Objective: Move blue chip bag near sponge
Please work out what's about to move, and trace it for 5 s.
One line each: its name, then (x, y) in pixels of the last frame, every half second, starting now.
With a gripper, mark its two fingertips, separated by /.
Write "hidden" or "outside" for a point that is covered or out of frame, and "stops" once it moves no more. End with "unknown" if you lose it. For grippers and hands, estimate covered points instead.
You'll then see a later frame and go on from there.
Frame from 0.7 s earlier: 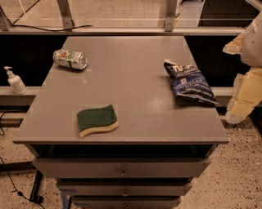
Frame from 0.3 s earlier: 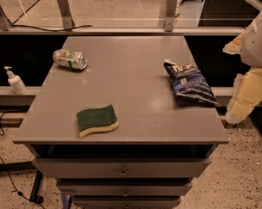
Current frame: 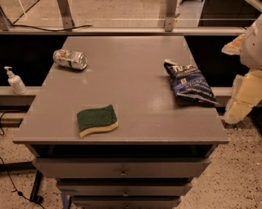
blue chip bag: (190, 83) (190, 83) (190, 83) (189, 83) (189, 82) (183, 82) (178, 81) (163, 87) (149, 92) (136, 95) (130, 101)
robot gripper: (222, 51)/(228, 121) (216, 59)/(216, 121) (209, 61)/(206, 115) (201, 63)/(197, 106) (193, 74)/(190, 99) (187, 72)/(187, 91) (181, 69)/(184, 84) (167, 74)/(171, 89) (153, 77)/(157, 92) (141, 81)/(145, 97) (134, 88)/(139, 104)

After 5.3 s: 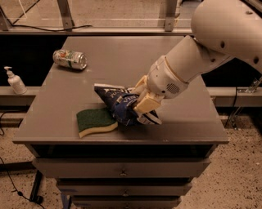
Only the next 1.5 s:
blue chip bag: (127, 106) (127, 107) (127, 109) (126, 118)
robot gripper: (131, 93)/(135, 109) (130, 95)/(136, 113) (129, 96)/(137, 117) (135, 80)/(143, 125)

